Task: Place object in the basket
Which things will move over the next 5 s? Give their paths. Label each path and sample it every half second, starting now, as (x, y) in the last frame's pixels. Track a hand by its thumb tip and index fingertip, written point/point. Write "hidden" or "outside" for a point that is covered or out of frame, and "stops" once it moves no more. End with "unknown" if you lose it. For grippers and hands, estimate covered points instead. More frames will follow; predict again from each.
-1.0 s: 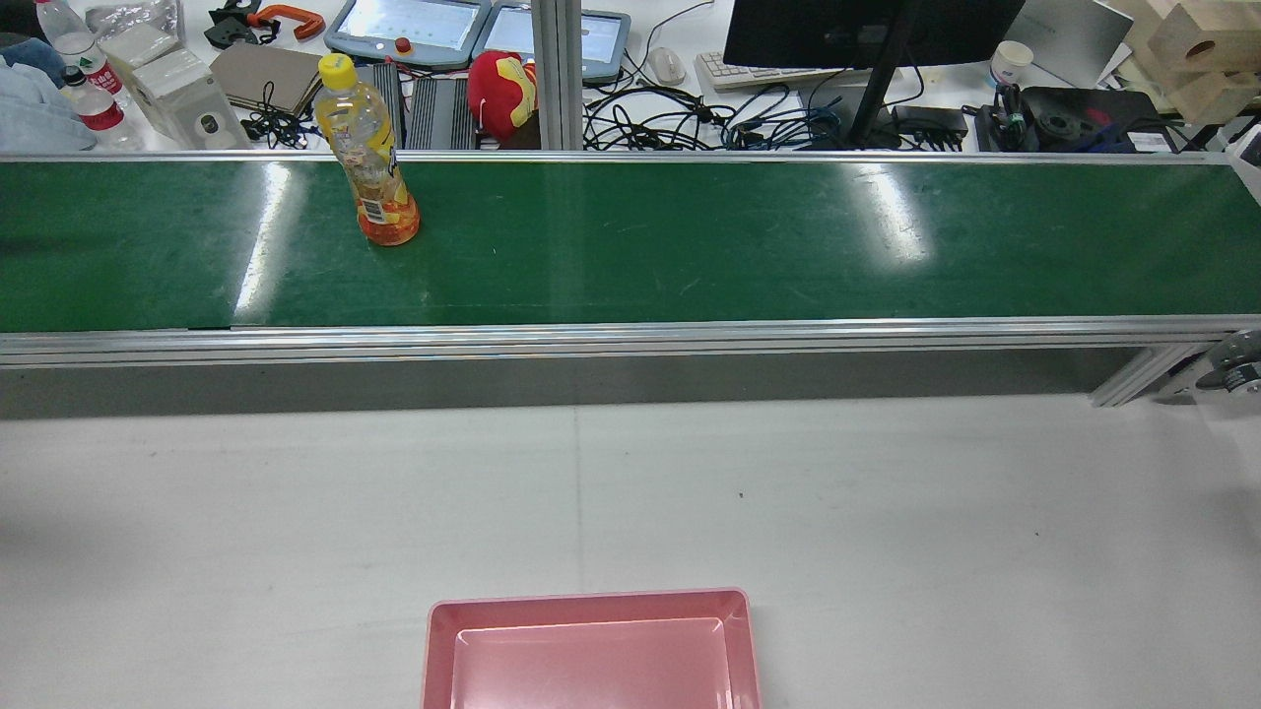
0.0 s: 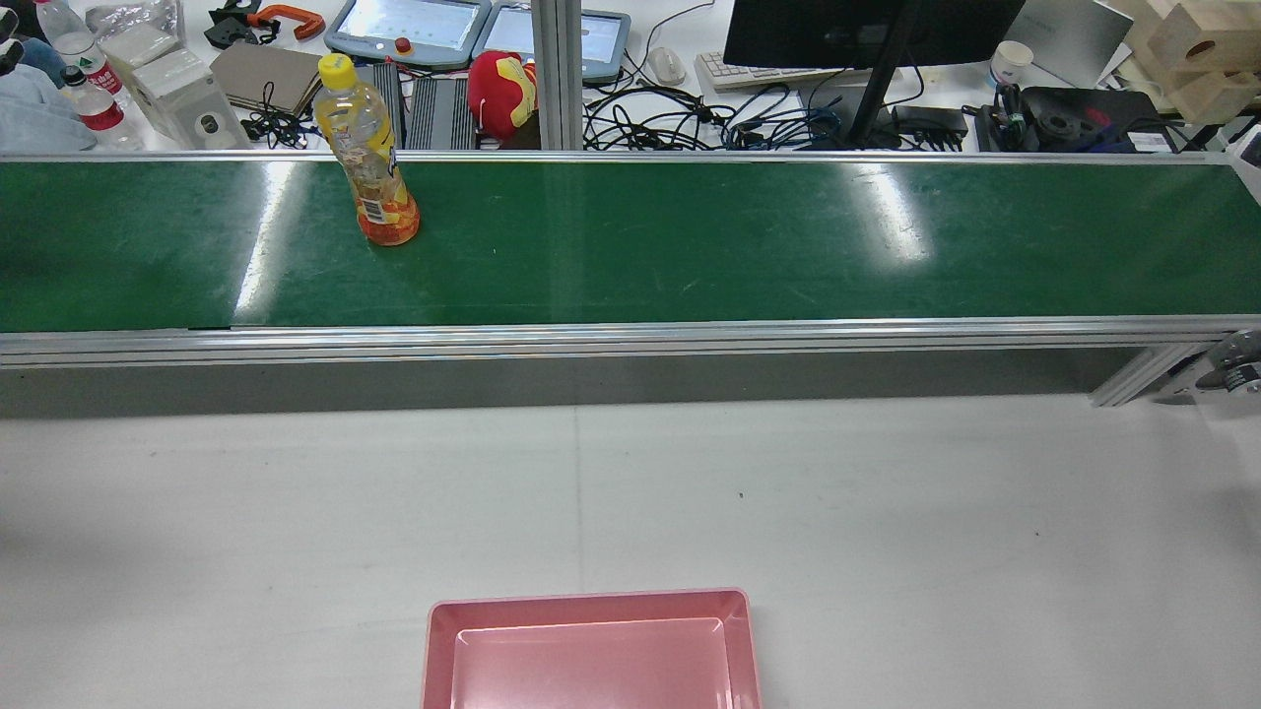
yellow-capped drink bottle: (366, 154) (366, 154) (366, 154) (366, 154) (366, 154) (366, 154) (367, 153) (372, 151) (379, 146) (366, 149) (407, 172)
five-fingered robot hand: outside (138, 223)/(144, 53) (203, 217)/(204, 52) (270, 222)/(275, 66) (303, 202)/(304, 50) (328, 207)/(321, 53) (365, 230)/(355, 84) (389, 223)/(391, 76) (408, 202)/(417, 81) (401, 170)/(429, 129) (437, 199)/(460, 164)

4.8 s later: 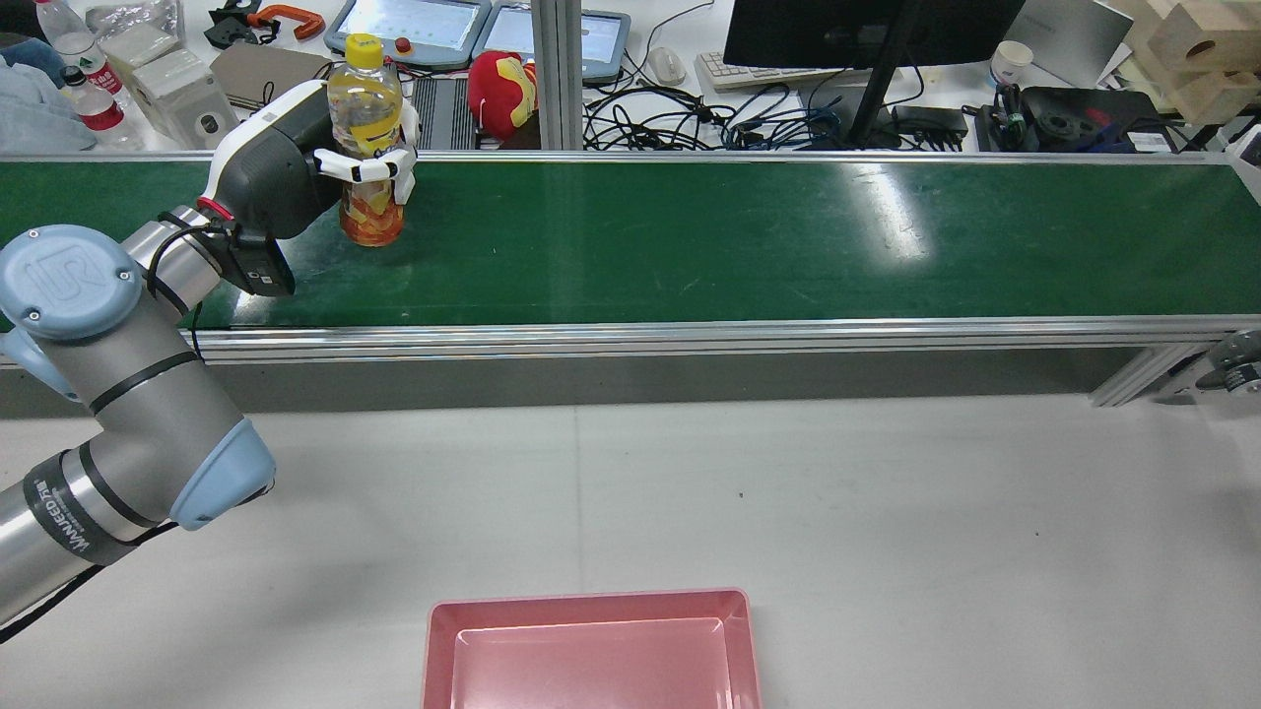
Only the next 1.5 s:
yellow-capped drink bottle: (368, 142) (460, 216) (527, 383) (594, 551)
five-fingered robot hand: (402, 165)/(416, 134) (486, 247)/(520, 208) (548, 423)/(600, 384) (611, 599)/(680, 559)

